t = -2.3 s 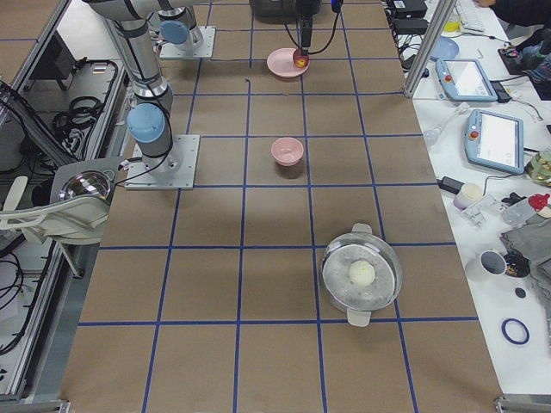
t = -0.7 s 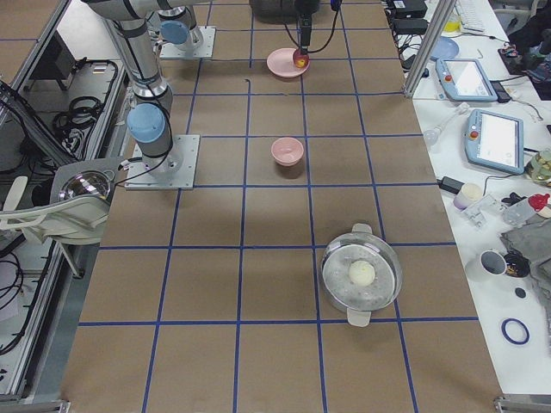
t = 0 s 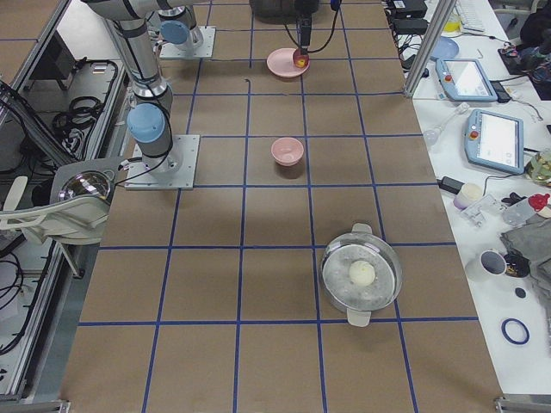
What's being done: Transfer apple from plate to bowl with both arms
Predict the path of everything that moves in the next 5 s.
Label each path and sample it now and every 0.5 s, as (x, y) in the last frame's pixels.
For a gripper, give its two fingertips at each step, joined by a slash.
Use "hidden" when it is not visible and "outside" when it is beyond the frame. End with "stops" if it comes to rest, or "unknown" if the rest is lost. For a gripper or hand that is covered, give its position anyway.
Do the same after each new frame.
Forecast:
red-yellow apple: (300, 59) (300, 59) (300, 59) (300, 59) (300, 59) (300, 59) (300, 59) (300, 59) (300, 59) (301, 57) (305, 48)
small pink bowl: (288, 151) (288, 151) (288, 151) (288, 151) (288, 151) (288, 151) (288, 151) (288, 151) (287, 152) (287, 150) (291, 131)
left gripper: (304, 54)/(304, 50) (304, 54)/(304, 50) (304, 54)/(304, 50) (304, 54)/(304, 50) (304, 54)/(304, 50) (303, 60)/(303, 55) (298, 99)/(298, 93) (293, 137)/(294, 131) (289, 165)/(290, 158) (289, 163)/(290, 158) (292, 144)/(292, 140)

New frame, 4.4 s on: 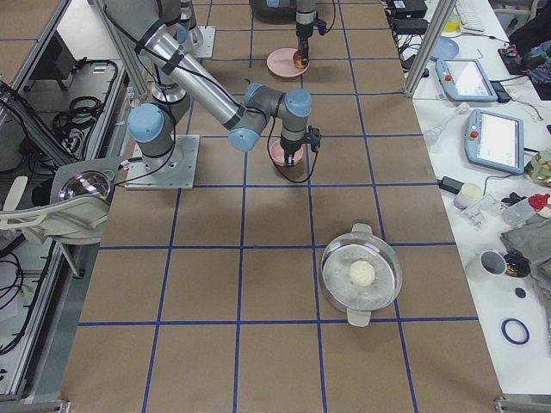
red-yellow apple: (300, 59) (304, 49) (307, 42) hidden hidden hidden hidden (292, 82) (289, 92) (286, 101) (286, 103)
small pink bowl: (287, 152) (290, 134) (292, 119) (289, 114) (286, 108) stops
left gripper: (288, 165)/(289, 161) (291, 147)/(292, 143) (294, 131)/(294, 128) (295, 125)/(296, 120) (296, 118)/(297, 112) (296, 99)/(296, 93) (296, 79)/(296, 74) (295, 63)/(295, 58) stops
right gripper: (305, 64)/(304, 56) (308, 54)/(307, 46) (311, 46)/(310, 39) (312, 43)/(311, 36) (313, 40)/(312, 33) (307, 55)/(307, 48) (302, 71)/(301, 63) (297, 86)/(297, 78) (294, 96)/(293, 88) (291, 105)/(290, 97) outside

